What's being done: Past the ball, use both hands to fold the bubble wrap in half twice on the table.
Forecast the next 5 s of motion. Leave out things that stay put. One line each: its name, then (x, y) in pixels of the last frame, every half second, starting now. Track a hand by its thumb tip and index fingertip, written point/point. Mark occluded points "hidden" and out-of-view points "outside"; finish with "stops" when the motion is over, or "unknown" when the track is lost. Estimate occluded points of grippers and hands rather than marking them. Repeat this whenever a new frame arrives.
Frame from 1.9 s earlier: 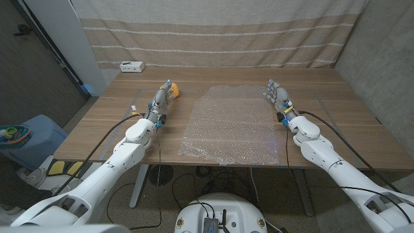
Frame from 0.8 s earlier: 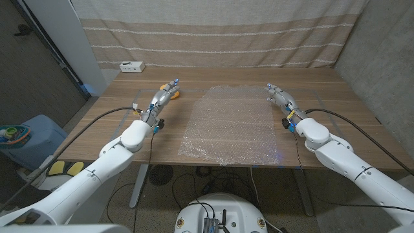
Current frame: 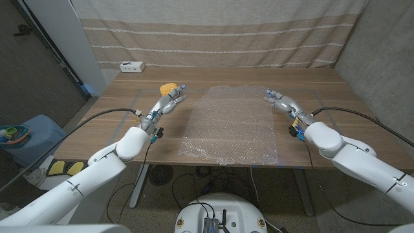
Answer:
left robot hand: (186, 96)/(184, 85) (190, 103)/(188, 91) (192, 109)/(191, 96) (194, 116)/(193, 101) (193, 126)/(197, 109) (193, 133)/(199, 117) (190, 139)/(197, 124) (188, 143)/(195, 127) (185, 146)/(193, 129) stops
right robot hand: (263, 98)/(267, 91) (262, 106)/(265, 98) (267, 115)/(266, 104) (270, 124)/(269, 113) (270, 132)/(270, 120) (270, 138)/(269, 126) (268, 146)/(268, 132) (268, 152)/(269, 136) (268, 157)/(270, 140) (268, 157)/(270, 142) (266, 154)/(268, 143)

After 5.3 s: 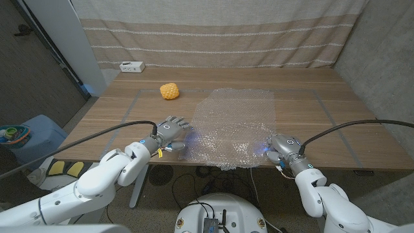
clear bubble wrap sheet: (232, 129) (230, 127) (229, 126) (228, 122) (230, 122) (233, 120) (236, 117) (237, 114) (236, 112) (235, 110) (233, 110)
left robot hand: (185, 146)/(191, 127) (187, 149)/(192, 133) (185, 153)/(192, 138) (185, 147)/(190, 136) (187, 141)/(191, 131) (190, 133)/(194, 125) (191, 127)/(194, 121) (190, 124)/(193, 120) (192, 116)/(195, 113) (191, 108)/(193, 105) (191, 101)/(193, 97)
right robot hand: (265, 153)/(267, 143) (263, 151)/(266, 142) (263, 149)/(265, 141) (265, 146)/(266, 139) (267, 144)/(269, 137) (271, 137)/(274, 132) (279, 128)/(280, 124) (290, 121)/(290, 116) (289, 109)/(291, 105) (286, 99)/(287, 94) (283, 90)/(286, 86)

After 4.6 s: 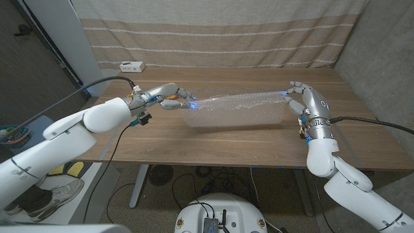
clear bubble wrap sheet: (235, 109) (232, 110) (229, 110) (227, 111) (228, 111) (228, 112) (229, 112) (229, 111) (232, 106) (234, 101) (233, 97)
left robot hand: (190, 106)/(193, 103) (191, 99)/(193, 96) (191, 93)/(194, 89) (192, 87)/(195, 84) (192, 88)/(196, 85) (193, 88)/(197, 86) (192, 89)/(197, 88) (191, 89)/(195, 88) (192, 87)/(196, 85) (193, 83)/(197, 81) (193, 79)/(196, 76)
right robot hand: (285, 96)/(287, 92) (283, 88)/(285, 84) (281, 80)/(284, 76) (278, 77)/(282, 72) (268, 93)/(273, 82) (259, 109)/(265, 91) (258, 120)/(263, 99) (264, 117)/(267, 104) (270, 104)/(271, 96) (271, 93)/(271, 86) (270, 86)/(271, 79)

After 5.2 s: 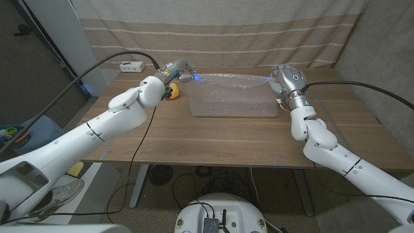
left robot hand: (193, 78)/(195, 74) (194, 78)/(196, 74) (196, 79)/(197, 76) (198, 83)/(199, 79) (200, 84)/(199, 80) (203, 83)/(201, 74) (204, 86)/(202, 72) (209, 90)/(210, 80) (214, 94)/(215, 89) (217, 97)/(215, 93) (218, 100)/(215, 97)
right robot hand: (270, 83)/(271, 76) (267, 82)/(269, 76) (266, 84)/(267, 78) (263, 86)/(264, 80) (261, 86)/(262, 80) (260, 89)/(261, 76) (263, 84)/(265, 72) (262, 88)/(261, 79) (258, 92)/(257, 87) (249, 96)/(251, 91) (244, 100)/(248, 94)

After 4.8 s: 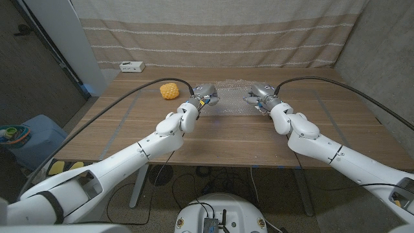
left robot hand: (219, 99)/(215, 95) (217, 102)/(215, 99) (216, 106)/(214, 103) (218, 101)/(215, 98) (219, 95)/(217, 91) (221, 94)/(219, 86) (223, 93)/(219, 83) (223, 96)/(219, 87) (224, 100)/(220, 92) (224, 104)/(220, 97) (224, 104)/(220, 97)
right robot hand: (244, 99)/(248, 93) (244, 103)/(248, 97) (245, 106)/(247, 101) (245, 102)/(247, 97) (246, 97)/(247, 92) (250, 100)/(251, 87) (252, 108)/(254, 92) (255, 112)/(256, 96) (257, 114)/(258, 99) (258, 116)/(259, 101) (255, 111)/(256, 101)

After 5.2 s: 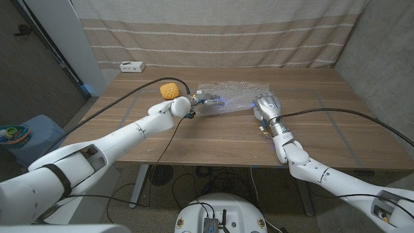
clear bubble wrap sheet: (232, 98) (231, 98) (227, 96) (223, 94) (220, 94) (217, 96) (214, 94) (215, 96) (216, 99) stops
left robot hand: (224, 104)/(221, 97) (225, 105)/(221, 98) (224, 105)/(222, 99) (222, 105)/(221, 100) (219, 105)/(219, 100) (217, 104)/(217, 99) (215, 103)/(216, 98) (216, 102)/(215, 97) (219, 101)/(214, 96) (221, 100)/(215, 95) (223, 98)/(217, 91)
right robot hand: (254, 109)/(254, 101) (248, 103)/(247, 96) (240, 99)/(237, 92) (233, 100)/(228, 90) (226, 102)/(220, 90) (221, 104)/(213, 92) (215, 96)/(212, 74) (222, 86)/(229, 69) (227, 86)/(234, 75) (229, 92)/(229, 84) (230, 90)/(228, 82)

